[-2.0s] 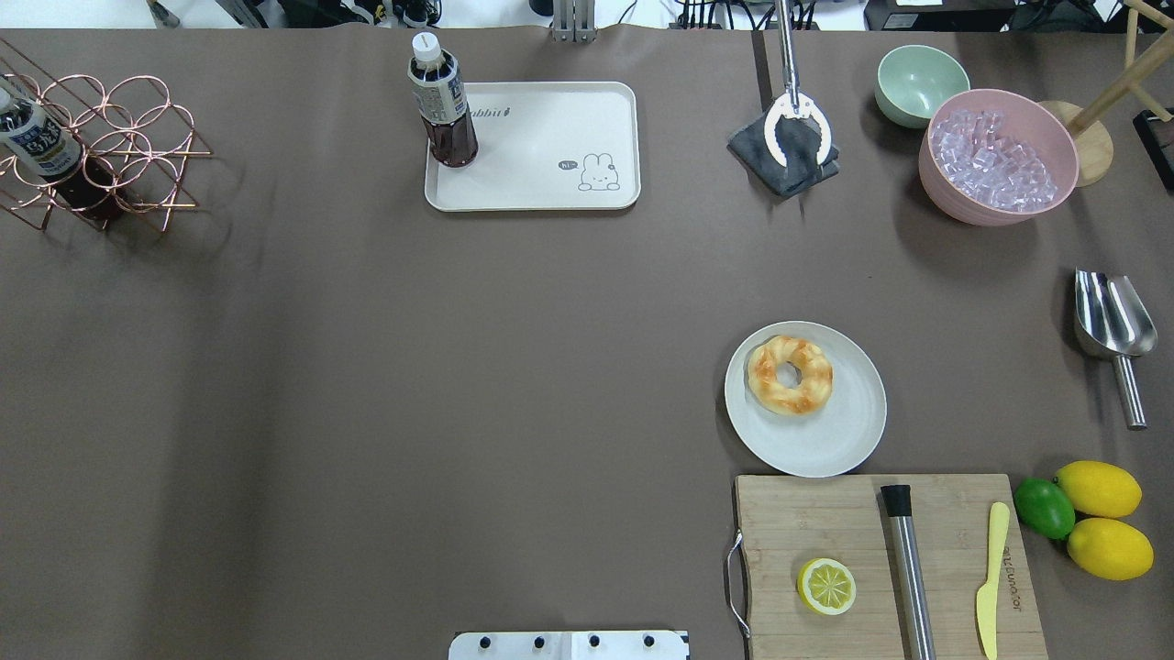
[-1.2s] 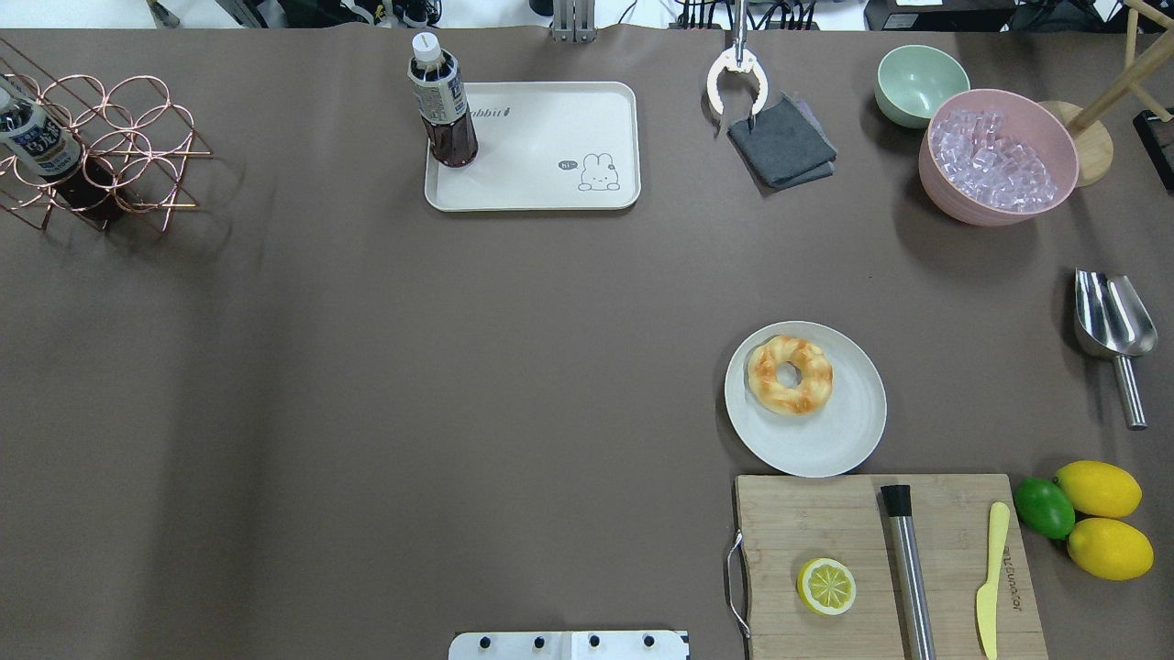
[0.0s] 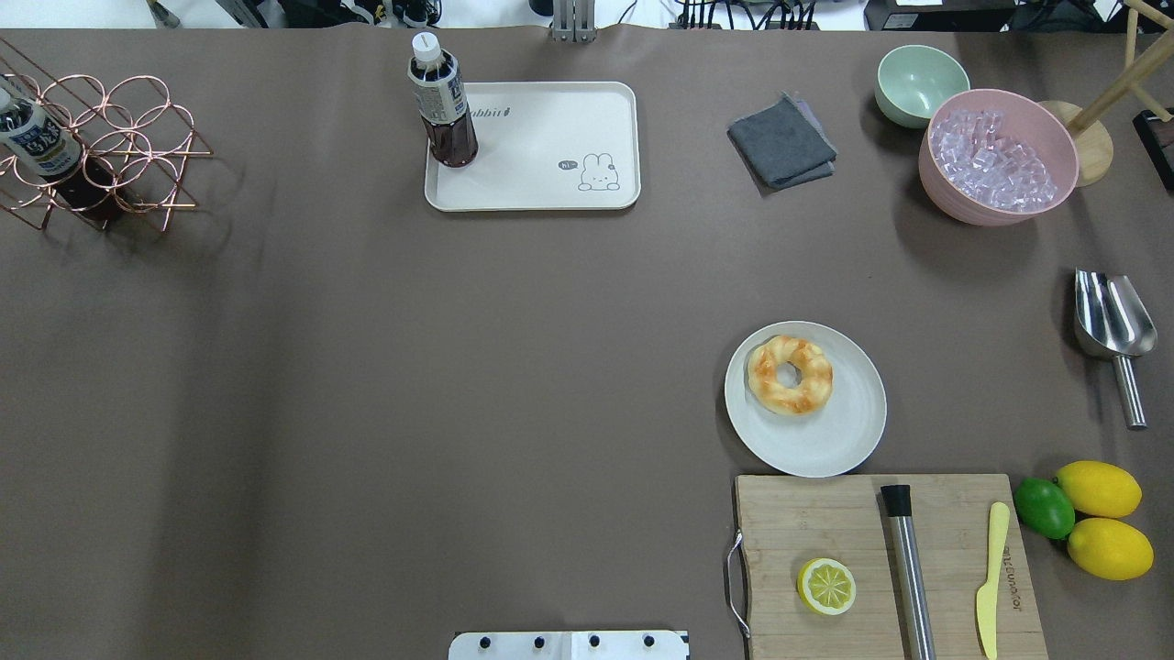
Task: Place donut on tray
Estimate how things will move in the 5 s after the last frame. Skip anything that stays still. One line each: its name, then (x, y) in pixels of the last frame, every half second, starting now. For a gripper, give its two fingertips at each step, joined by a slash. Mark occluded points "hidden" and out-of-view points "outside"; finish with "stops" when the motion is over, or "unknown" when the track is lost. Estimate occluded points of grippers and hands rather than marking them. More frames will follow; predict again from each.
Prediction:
black robot gripper: outside outside outside outside outside outside (941, 297)/(934, 321) (892, 322)/(889, 345) (849, 351)/(852, 372) (846, 363)/(850, 380) (847, 366)/(851, 378)

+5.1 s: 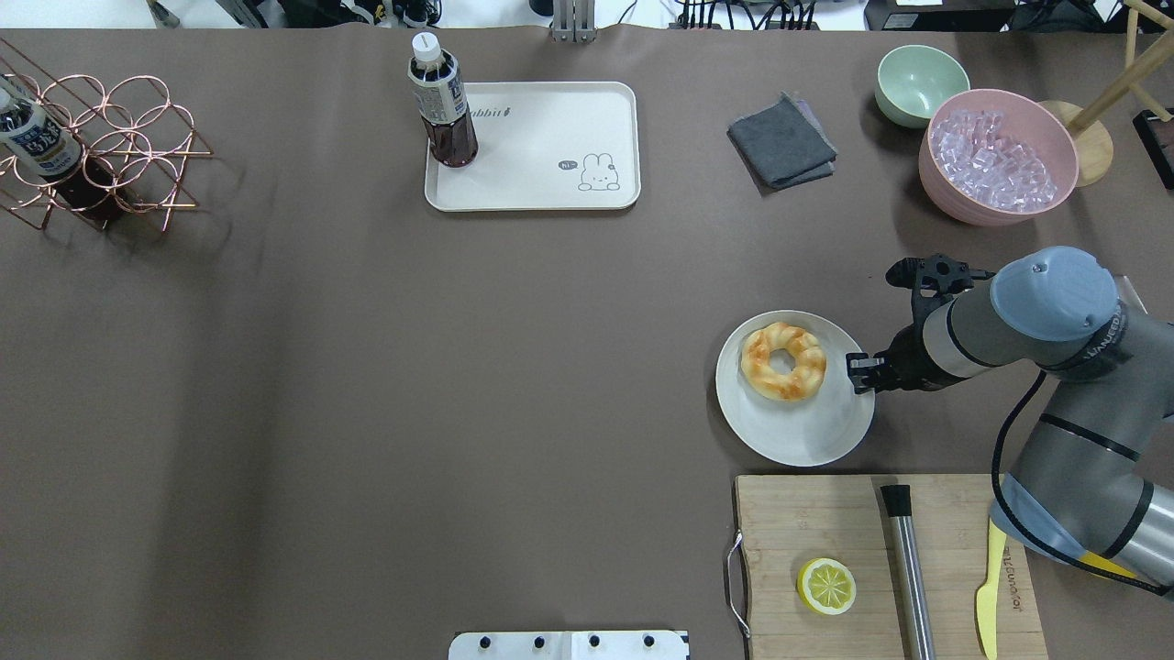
glazed donut: (783, 361) (748, 331) (684, 251) (634, 192) (587, 136) (567, 126) (557, 133) stops
round white plate: (796, 389) (756, 354) (685, 275) (630, 213) (579, 153) (558, 143) (549, 149) stops
black robot gripper: (848, 367)/(851, 378) (821, 332)/(824, 345) (752, 257)/(754, 272) (686, 192)/(690, 206) (621, 129)/(626, 142) (592, 116)/(598, 131) (576, 121)/(584, 139) (560, 127)/(571, 147) (593, 131)/(605, 152) (769, 142)/(768, 171) (992, 222)/(984, 248)

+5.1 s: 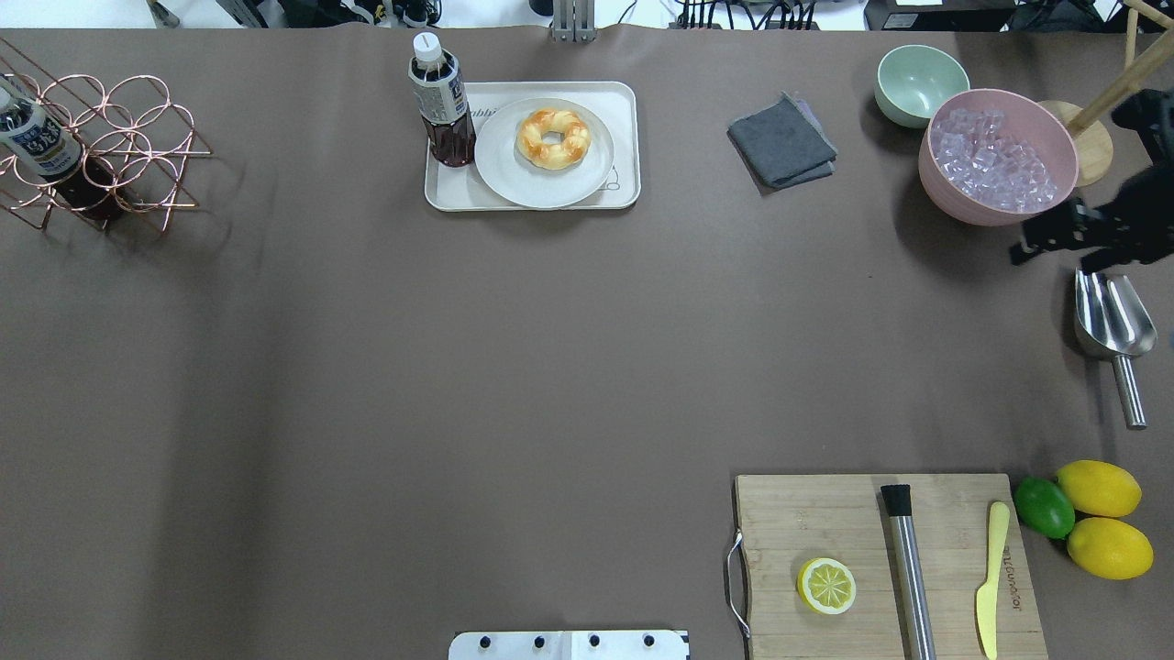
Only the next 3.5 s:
black robot gripper: (1022, 233)/(1013, 259) (1165, 284)/(1156, 308) outside outside outside outside outside outside

